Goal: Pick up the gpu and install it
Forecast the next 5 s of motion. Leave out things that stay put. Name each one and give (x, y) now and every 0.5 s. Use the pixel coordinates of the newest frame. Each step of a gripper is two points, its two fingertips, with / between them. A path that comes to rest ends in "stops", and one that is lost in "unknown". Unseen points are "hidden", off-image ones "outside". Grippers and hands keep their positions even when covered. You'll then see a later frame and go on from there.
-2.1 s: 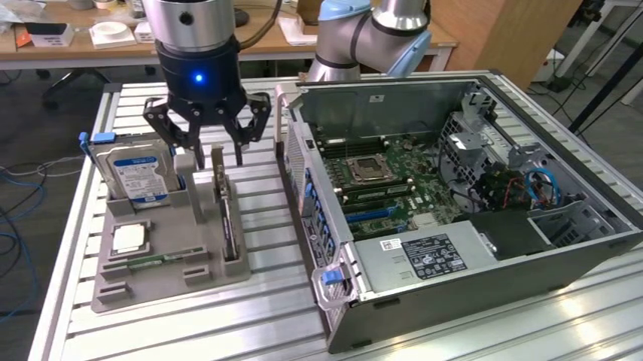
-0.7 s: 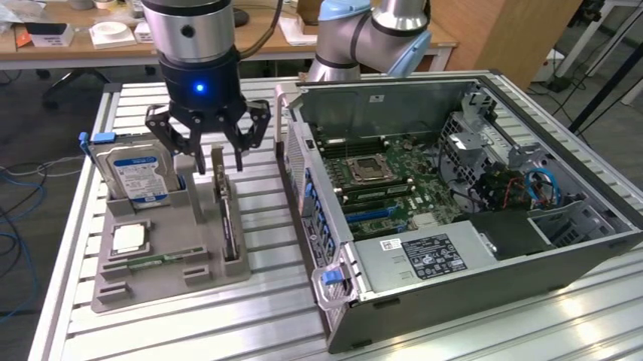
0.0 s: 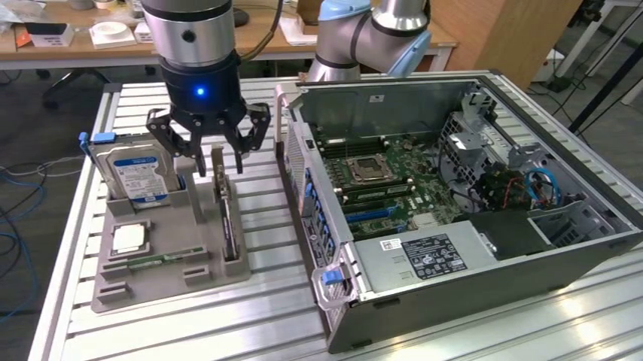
gripper: (238, 170)/(204, 173) (238, 171)/(205, 174) (238, 173)/(205, 175) (239, 174)/(205, 177) (239, 176)/(206, 179) (239, 178)/(206, 181) (239, 180)/(207, 183) (239, 182)/(207, 185) (240, 186)/(208, 189) (240, 189)/(208, 192) (241, 192)/(208, 195)

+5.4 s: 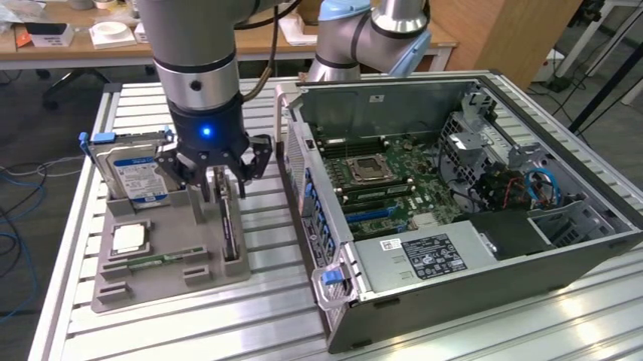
gripper: (241, 195)/(209, 198) (241, 198)/(209, 201) (242, 200)/(210, 204) (241, 203)/(210, 206) (241, 206)/(210, 210) (241, 210)/(210, 213) (241, 214)/(210, 217) stops

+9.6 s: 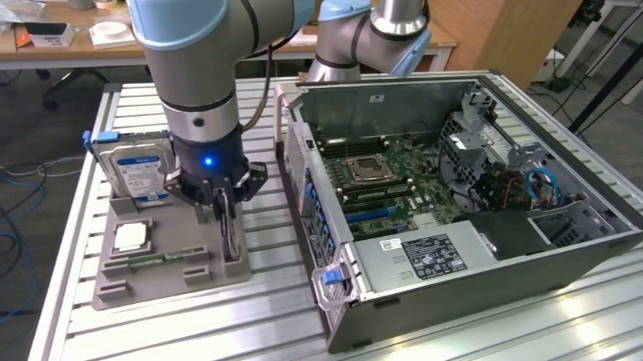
graphics card with metal bracket: (225, 208) (224, 203) (224, 199) (223, 194) (221, 188) (220, 182) (218, 177) (217, 170) (216, 162) (214, 154) (213, 146)
gripper: (232, 216)/(220, 217) (231, 211)/(219, 212) (230, 205)/(218, 206) (229, 198)/(217, 199) (228, 191)/(216, 192) (227, 185)/(215, 186) (226, 177)/(213, 179) (225, 169)/(212, 170) (224, 160)/(210, 161) (222, 150)/(208, 151) (221, 140)/(206, 141)

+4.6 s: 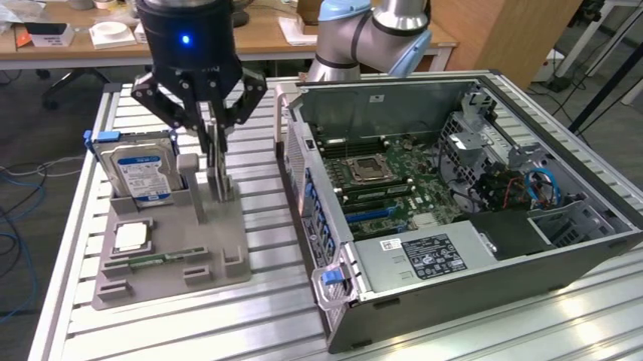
graphics card with metal bracket: (214, 152) (213, 145) (212, 140) (213, 139) (219, 139) (227, 138) (236, 135) (245, 134) (255, 132) (268, 130) (280, 129)
gripper: (222, 148)/(208, 149) (220, 138)/(206, 139) (220, 132)/(205, 133) (220, 132)/(206, 133) (226, 132)/(211, 133) (234, 131)/(219, 132) (243, 130)/(229, 131) (252, 129)/(238, 130) (261, 126)/(247, 127) (273, 124)/(259, 125) (284, 123)/(270, 123)

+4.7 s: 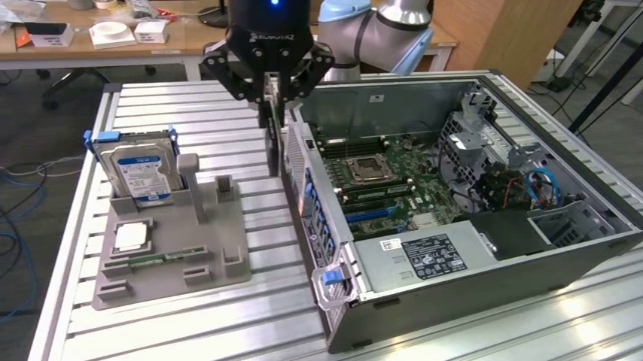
graphics card with metal bracket: (273, 129) (285, 128) (296, 127) (307, 125) (317, 124) (327, 123) (336, 122) (344, 122) (353, 121) (363, 120) (371, 119)
gripper: (277, 123)/(264, 124) (288, 122)/(275, 123) (299, 121)/(286, 122) (310, 120)/(297, 120) (320, 119)/(307, 119) (330, 118)/(317, 119) (339, 118)/(326, 118) (347, 117)/(335, 117) (356, 116)/(344, 116) (365, 115)/(353, 115) (373, 114)/(362, 115)

